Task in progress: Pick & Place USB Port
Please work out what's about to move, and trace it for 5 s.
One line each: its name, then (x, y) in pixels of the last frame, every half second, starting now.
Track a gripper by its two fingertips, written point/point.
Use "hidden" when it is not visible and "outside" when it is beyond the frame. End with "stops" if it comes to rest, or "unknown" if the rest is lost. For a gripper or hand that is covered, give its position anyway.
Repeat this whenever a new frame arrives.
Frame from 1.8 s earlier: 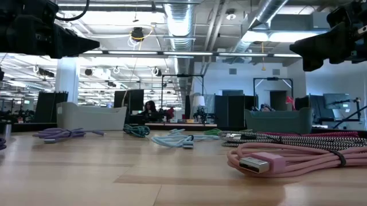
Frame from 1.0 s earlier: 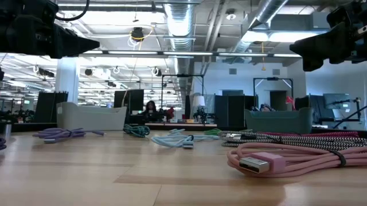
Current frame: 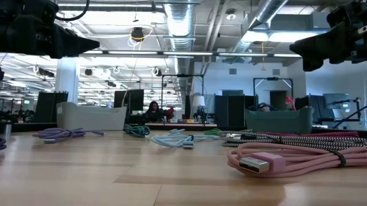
robot's left gripper: (99, 45)/(98, 45) (99, 45)/(98, 45) (99, 45)/(99, 44) (99, 44)/(99, 44) (99, 43)/(99, 43) (100, 46)/(99, 46) (102, 52)/(102, 52) (104, 39)/(103, 39) stops
robot's right gripper: (294, 46)/(290, 49) (294, 46)/(290, 49) (294, 46)/(290, 49) (294, 46)/(290, 49) (294, 46)/(290, 49) (294, 45)/(290, 48) (295, 30)/(291, 33) (291, 23)/(288, 27) (290, 31)/(288, 35) (292, 70)/(292, 73) (291, 84)/(290, 86)

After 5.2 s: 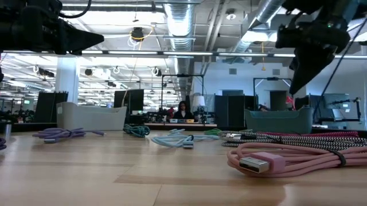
red coiled USB cable: (308, 136) (308, 136) (308, 136) (294, 127) (285, 103) (284, 77) (283, 83) (282, 90) (280, 103) (278, 117) hidden
robot's right gripper: (292, 93)/(290, 94) (306, 124)/(302, 125) (308, 143)/(305, 142) (306, 143)/(305, 143) (280, 101)/(280, 101) (283, 70)/(283, 70) (278, 73)/(278, 73) (282, 96)/(282, 96) (282, 115)/(282, 115) stops

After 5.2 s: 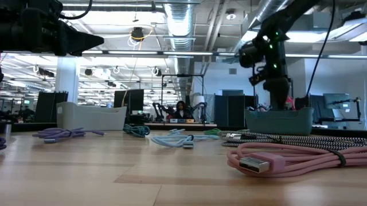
green coiled USB cable: (225, 133) (225, 133) (225, 133) (225, 133) (225, 133) (225, 133) (225, 133) (225, 133) (225, 133) (224, 132) (218, 128)
robot's right gripper: (280, 109)/(281, 108) (252, 81)/(252, 83) (254, 10)/(252, 13) (270, 3)/(267, 7) (266, 39)/(265, 41) (264, 71)/(264, 72) (253, 78)/(255, 81) (249, 100)/(256, 106) (240, 111)/(247, 114) (236, 138)/(242, 136) (235, 129)/(236, 129)

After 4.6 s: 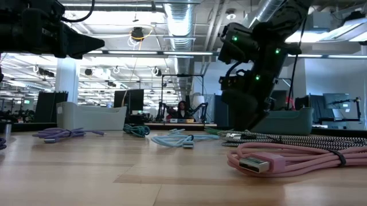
green coiled USB cable: (224, 132) (217, 127) (207, 86) (206, 61) (214, 51) (213, 45) (203, 53) (193, 53) (184, 51) (177, 49) (174, 45)
robot's left gripper: (104, 44)/(104, 44) (104, 44)/(104, 44) (104, 44)/(104, 44) (109, 52)/(109, 52) (114, 52)/(114, 52) (148, 51)/(148, 51) (169, 51)/(168, 47) (171, 43)/(169, 37) stops
robot's right gripper: (235, 138)/(241, 137) (234, 126)/(235, 125) (227, 79)/(227, 79) (228, 73)/(229, 73) (237, 57)/(237, 58) (229, 61)/(229, 61) (221, 69)/(221, 69) (206, 67)/(206, 67) (189, 70)/(189, 71) (186, 66)/(187, 66) (183, 58)/(183, 59)

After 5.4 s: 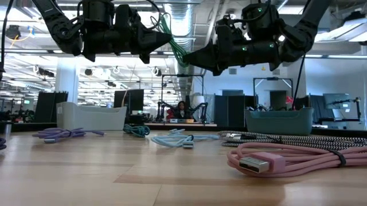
green coiled USB cable: (172, 41) (163, 43) (153, 45) (130, 57) (115, 81) (98, 101) (95, 107) (92, 109) hidden hidden hidden
robot's left gripper: (170, 38)/(170, 37) (170, 40)/(170, 40) (164, 46)/(163, 46) (126, 59)/(126, 58) (113, 77)/(114, 77) (98, 92)/(99, 92) (95, 102)/(95, 102) (95, 98)/(100, 98) (110, 88)/(116, 86) (127, 67)/(126, 63) (138, 52)/(135, 49)
robot's right gripper: (183, 58)/(183, 59) (183, 57)/(183, 60) (188, 67)/(189, 70) (211, 56)/(211, 58) (245, 60)/(246, 62) (251, 52)/(251, 54) stops

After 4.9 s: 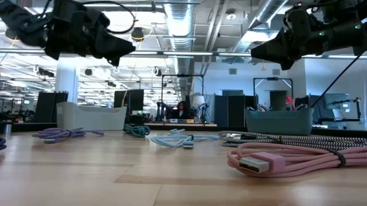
dark teal coiled USB cable: (136, 130) (136, 130) (136, 130) (136, 130) (136, 130) (141, 131) (141, 125) (151, 89) (163, 47) (168, 44) (172, 44)
robot's left gripper: (135, 49)/(132, 46) (143, 63)/(140, 62) (145, 87)/(140, 90) (144, 101)/(137, 104) (137, 124)/(127, 127) (143, 136)/(136, 139) (149, 135)/(149, 135) (162, 82)/(162, 82) (173, 33)/(173, 33) (175, 28)/(175, 28) (178, 26)/(178, 26)
robot's right gripper: (251, 52)/(251, 54) (252, 57)/(252, 59) (251, 59)/(252, 61) (251, 60)/(252, 62) (251, 60)/(252, 62) (252, 62)/(252, 64) (252, 62)/(252, 64) (252, 64)/(253, 66) (252, 64)/(252, 66) (235, 50)/(236, 55) (192, 48)/(196, 54)

